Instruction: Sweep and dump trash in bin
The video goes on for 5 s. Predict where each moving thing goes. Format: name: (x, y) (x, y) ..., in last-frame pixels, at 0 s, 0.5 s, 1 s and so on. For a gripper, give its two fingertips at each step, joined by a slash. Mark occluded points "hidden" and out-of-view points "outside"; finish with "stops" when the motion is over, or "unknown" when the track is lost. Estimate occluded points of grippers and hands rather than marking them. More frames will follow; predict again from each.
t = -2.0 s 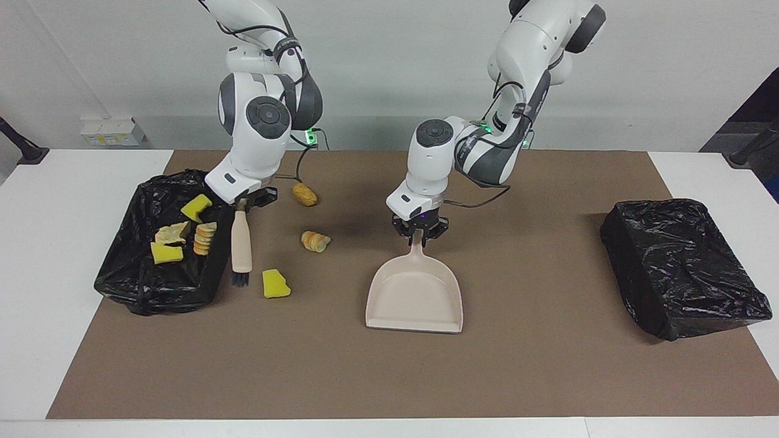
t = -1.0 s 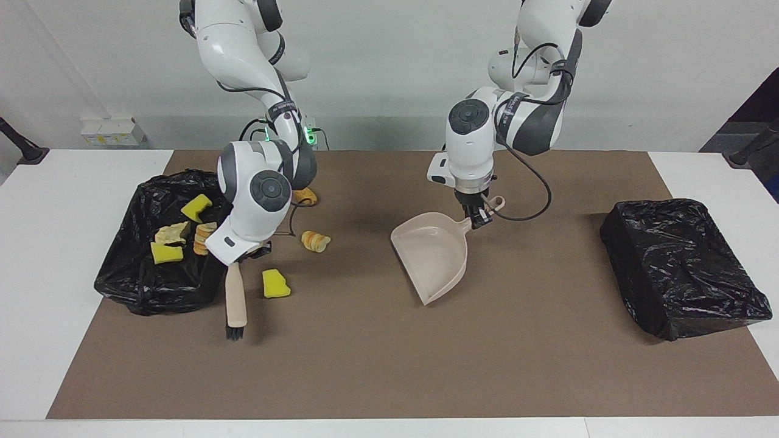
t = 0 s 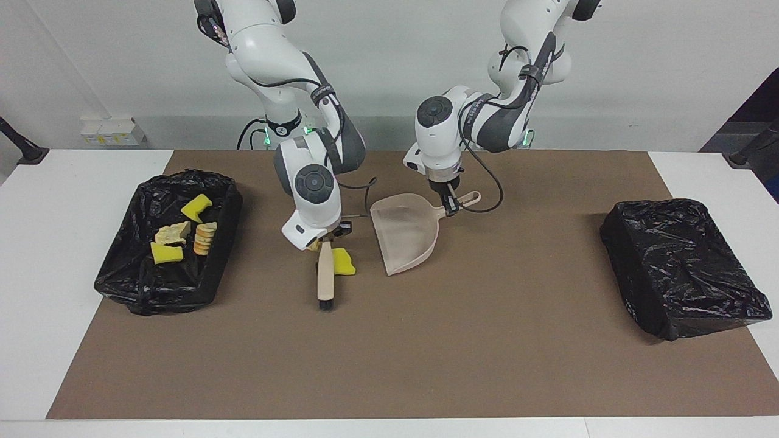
beige brush with black bristles: (325, 269) (366, 253) (352, 243) (316, 217) (298, 189) (300, 170) (308, 184) (332, 203) (358, 204) (354, 203) (321, 225)
yellow sponge piece: (342, 262) (386, 229) (405, 213) stops
golden-brown bread roll: hidden (304, 195) hidden hidden (304, 195) (306, 195) (317, 202) (348, 220) (375, 228) (387, 228) (389, 229)
small striped croissant: (315, 241) (315, 241) (315, 241) (315, 241) (315, 241) (315, 241) (315, 241) (322, 245) (333, 252) stops
robot's right gripper: (325, 237)/(334, 237) (378, 218)/(386, 216) (351, 214)/(359, 212) (299, 191)/(308, 191) (308, 157)/(315, 160) (310, 140)/(317, 144) (321, 167)/(327, 171) (339, 185)/(346, 189) (365, 182)/(372, 181) (345, 178)/(353, 176) (287, 198)/(295, 197)

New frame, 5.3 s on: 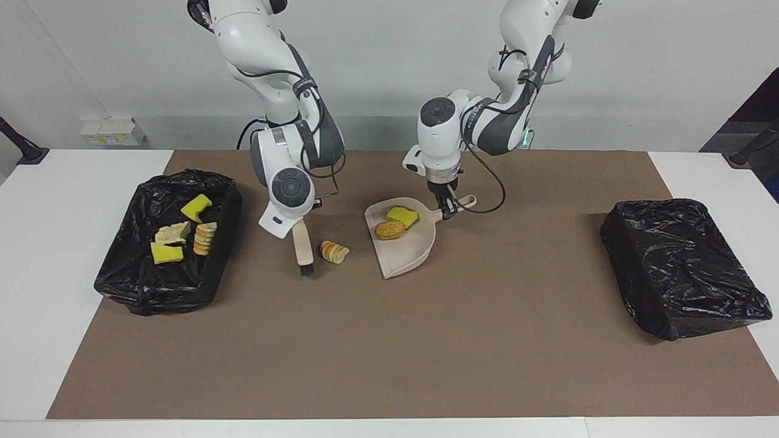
beige dustpan: (404, 234) (404, 234) (404, 234) (409, 235) (433, 232) (493, 217) (575, 199) (657, 199) (721, 212) (736, 221) (739, 217)
beige brush with black bristles: (302, 238) (354, 225) (371, 216) (354, 204) (323, 191) (309, 186) (330, 175) (362, 170) (385, 175) (393, 178) (399, 180)
yellow sponge piece: (403, 217) (405, 218) (406, 220) (411, 221) (434, 217) (491, 200) (569, 181) (648, 180) (709, 192) (711, 206) (679, 218)
golden-brown bread roll: (389, 230) (396, 231) (406, 235) (415, 240) (438, 236) (497, 220) (582, 201) (668, 200) (732, 213) (734, 227) (707, 241)
small striped croissant: (333, 252) (369, 245) (389, 243) (396, 244) (418, 239) (475, 222) (557, 202) (641, 201) (703, 217) (700, 236) (667, 254)
robot's left gripper: (442, 211)/(446, 219) (442, 211)/(446, 219) (443, 211)/(447, 219) (446, 212)/(450, 221) (467, 213)/(471, 221) (541, 194)/(546, 203) (626, 174)/(633, 184) (712, 165)/(723, 174) outside outside outside
robot's right gripper: (293, 211)/(301, 210) (342, 203)/(350, 200) (367, 195)/(374, 191) (345, 185)/(353, 182) (307, 165)/(316, 162) (298, 159)/(307, 157) (323, 150)/(331, 149) (352, 144)/(360, 142) (380, 158)/(387, 157) (384, 153)/(392, 152) (395, 157)/(403, 156)

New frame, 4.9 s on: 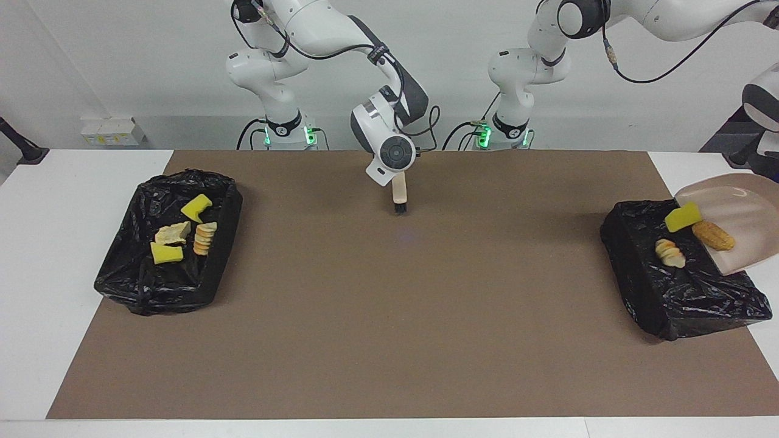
beige dustpan: (738, 220) (742, 208) (678, 223) (571, 255) (479, 273) (439, 287) (403, 285) stops
yellow sponge piece: (683, 217) (669, 220) hidden (665, 221) stops
golden-brown bread roll: (713, 235) (691, 256) (684, 263) stops
robot's left gripper: outside outside (743, 189)/(751, 201) (614, 216)/(623, 225) (501, 224)/(512, 230) (434, 238)/(445, 239) (404, 237)/(415, 239) (402, 237)/(427, 240) (460, 233)/(498, 235) (553, 214)/(596, 219) (595, 186)/(641, 193)
robot's right gripper: (393, 155)/(400, 154) (396, 157)/(405, 156) (384, 156)/(414, 153) (329, 186)/(361, 183) (265, 205)/(299, 201) (213, 211)/(251, 211) (171, 191)/(212, 195) (159, 164)/(203, 169) (165, 158)/(207, 163) (172, 156)/(214, 160) (191, 160)/(234, 162)

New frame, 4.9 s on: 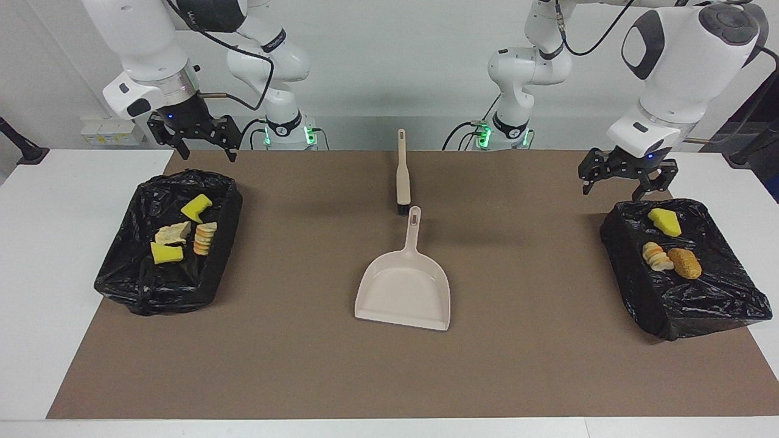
robot's left gripper: (588, 192)/(634, 198) (596, 182)/(642, 189) (595, 180)/(641, 188) (594, 179)/(641, 186) (598, 160)/(645, 167) (602, 154)/(647, 161) (603, 154)/(648, 161) (603, 154)/(649, 161) stops

